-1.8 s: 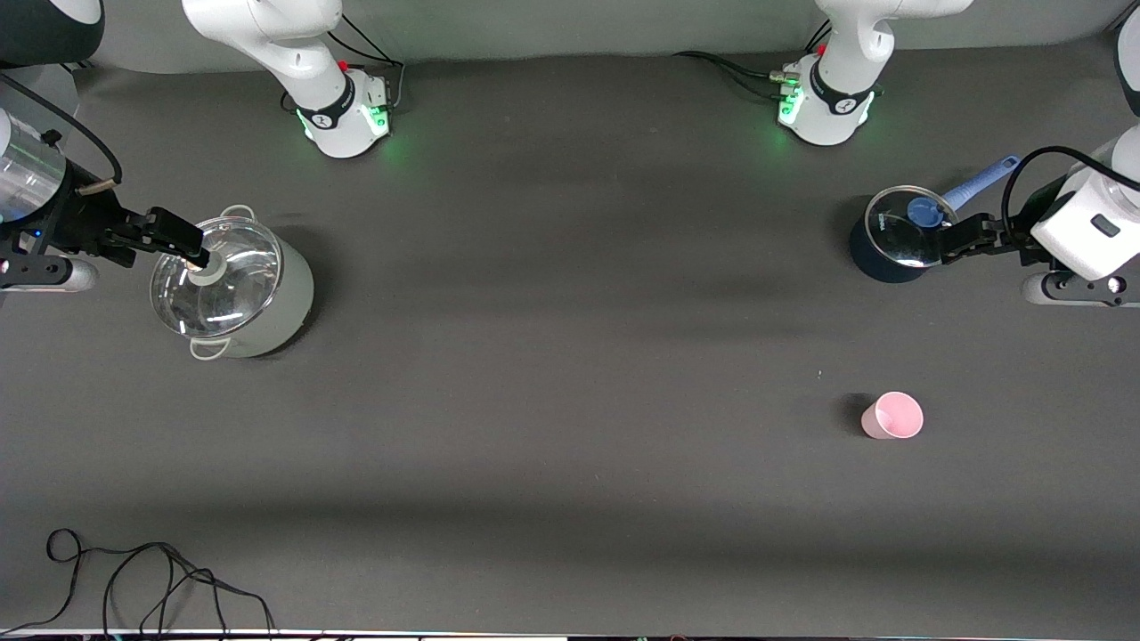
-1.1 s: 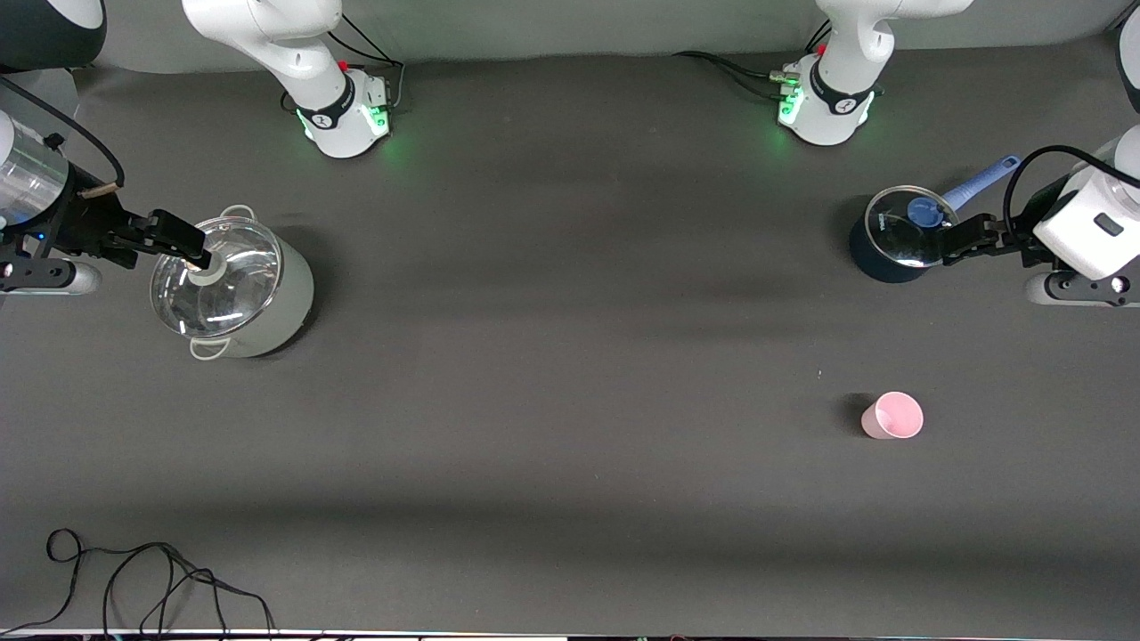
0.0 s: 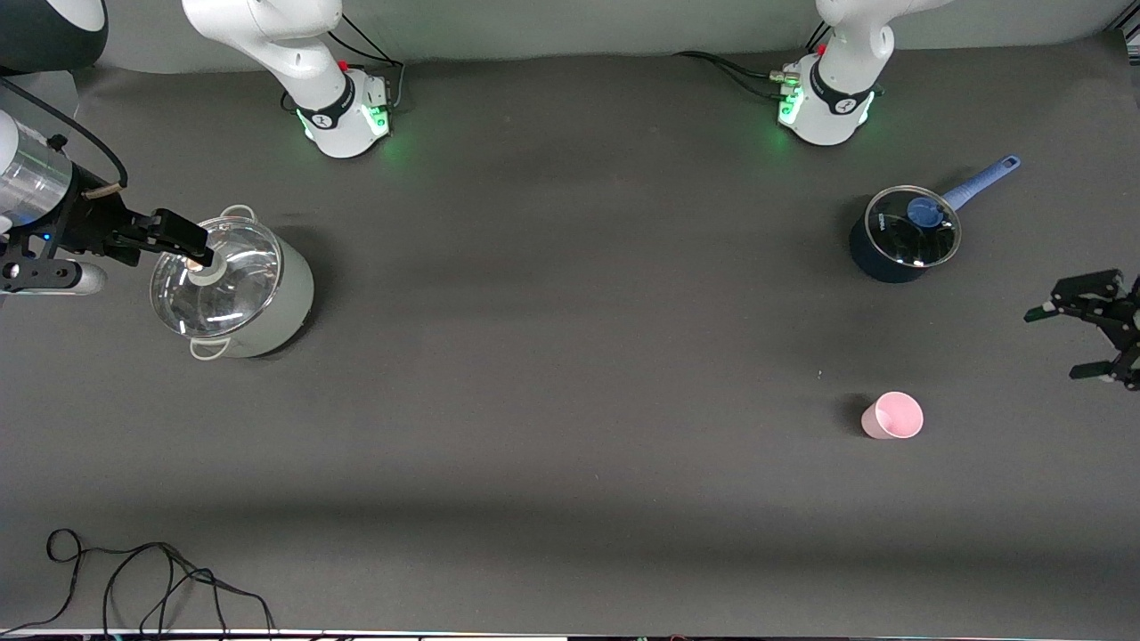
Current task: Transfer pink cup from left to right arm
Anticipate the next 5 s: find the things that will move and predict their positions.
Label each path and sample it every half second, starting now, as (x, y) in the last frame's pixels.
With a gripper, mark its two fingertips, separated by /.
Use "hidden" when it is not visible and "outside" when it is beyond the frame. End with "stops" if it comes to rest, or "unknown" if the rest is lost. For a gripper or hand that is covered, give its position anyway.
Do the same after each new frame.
pink cup: (892, 417) (892, 417) (892, 417) (892, 417) (892, 417) (893, 416) (872, 408) (786, 380) (699, 352) (611, 299) (549, 239)
robot's left gripper: (1026, 320)/(1067, 372) (989, 365)/(1010, 419) (948, 384)/(968, 434) (927, 389)/(950, 435) (892, 391)/(914, 437) (864, 401)/(887, 446) (860, 412)/(876, 442) (837, 416)/(854, 448) (707, 397)/(728, 429) (577, 293)/(596, 328) (516, 236)/(534, 275)
robot's right gripper: (141, 259)/(208, 260) (141, 259)/(208, 260) (142, 259)/(209, 260) (142, 259)/(209, 260) (142, 259)/(209, 260) (142, 259)/(209, 260) (142, 259)/(209, 260) (142, 260)/(209, 260) (142, 259)/(209, 260) (147, 246)/(203, 268) (224, 195)/(260, 245)

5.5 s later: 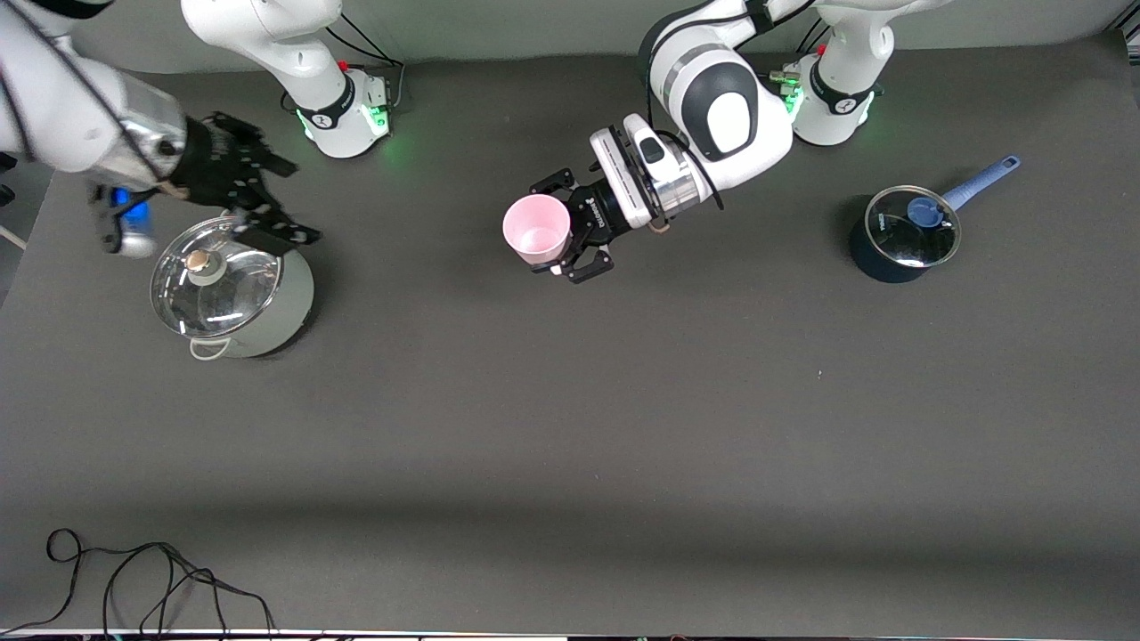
pink cup: (536, 230) (540, 233) (543, 237) (545, 240) (545, 240) (542, 237) (538, 240) (467, 232) (292, 228) (229, 274) (260, 325)
robot's left gripper: (511, 233)/(528, 272) (513, 237)/(531, 275) (517, 242)/(535, 280) (518, 242)/(536, 281) (519, 244)/(537, 282) (516, 241)/(534, 279) (517, 241)/(536, 283) (535, 257)/(564, 312) (610, 333)/(646, 381) (630, 337)/(667, 378) (617, 330)/(644, 351)
robot's right gripper: (298, 174)/(319, 236) (421, 176)/(438, 242) (512, 170)/(531, 232) (534, 176)/(560, 232) (530, 198)/(551, 236) (531, 222)/(532, 224) (528, 224)/(529, 226) (458, 221)/(460, 222) (270, 223)/(272, 223) (179, 275)/(182, 275) (246, 329)/(248, 329)

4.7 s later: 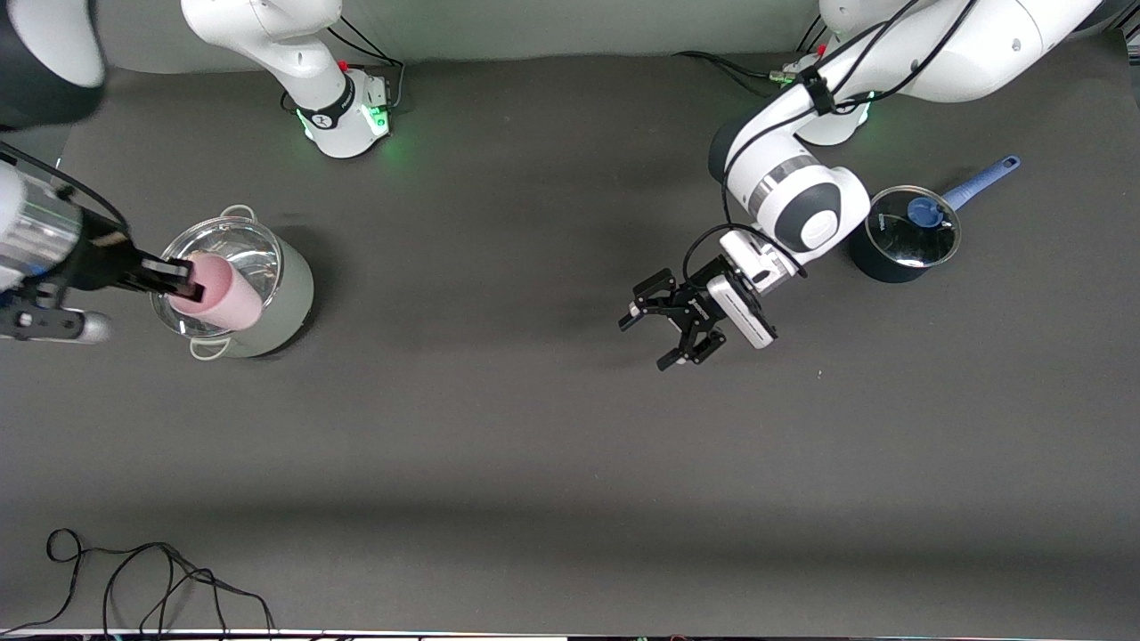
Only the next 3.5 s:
pink cup: (217, 292) (277, 338) (307, 357) (322, 365) stops
robot's left gripper: (621, 330)/(656, 366) (619, 329)/(646, 344) (641, 328)/(669, 325) (671, 338)/(691, 321) (691, 350)/(707, 329) (708, 389)/(705, 362) (766, 433)/(749, 400) (792, 453)/(766, 417)
robot's right gripper: (200, 295)/(202, 296) (265, 342)/(267, 342) (292, 357)/(294, 357) (309, 363)/(311, 364) (298, 366)/(318, 370) (234, 330)/(284, 336) (139, 239)/(201, 242) (110, 215)/(175, 219)

